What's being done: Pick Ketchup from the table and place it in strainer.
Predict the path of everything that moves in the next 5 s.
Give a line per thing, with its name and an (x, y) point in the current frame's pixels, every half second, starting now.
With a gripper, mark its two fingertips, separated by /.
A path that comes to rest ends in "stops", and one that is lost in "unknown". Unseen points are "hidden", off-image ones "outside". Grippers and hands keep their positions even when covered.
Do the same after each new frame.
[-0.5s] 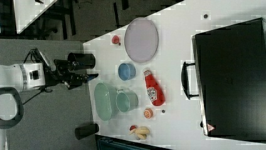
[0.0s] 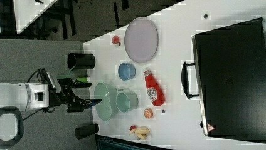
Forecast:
red ketchup bottle: (154, 89) (154, 89) (154, 89) (154, 89) (154, 88) (146, 87) (136, 86) (126, 87) (114, 91) (103, 96) (95, 99)
black robot gripper: (101, 100)/(91, 85) (117, 96)/(113, 87) (132, 92)/(135, 90) (144, 90)/(149, 91) (155, 90)/(157, 91) (149, 90)/(151, 91) (141, 91)/(143, 92) (131, 93)/(133, 93) (120, 97)/(121, 96) (108, 101)/(109, 99) (98, 103)/(99, 101)

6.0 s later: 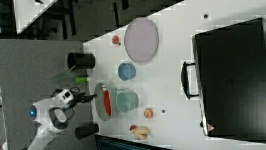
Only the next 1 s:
black robot gripper: (90, 99)/(97, 95) (101, 91)/(98, 80) (111, 83)/(99, 67)

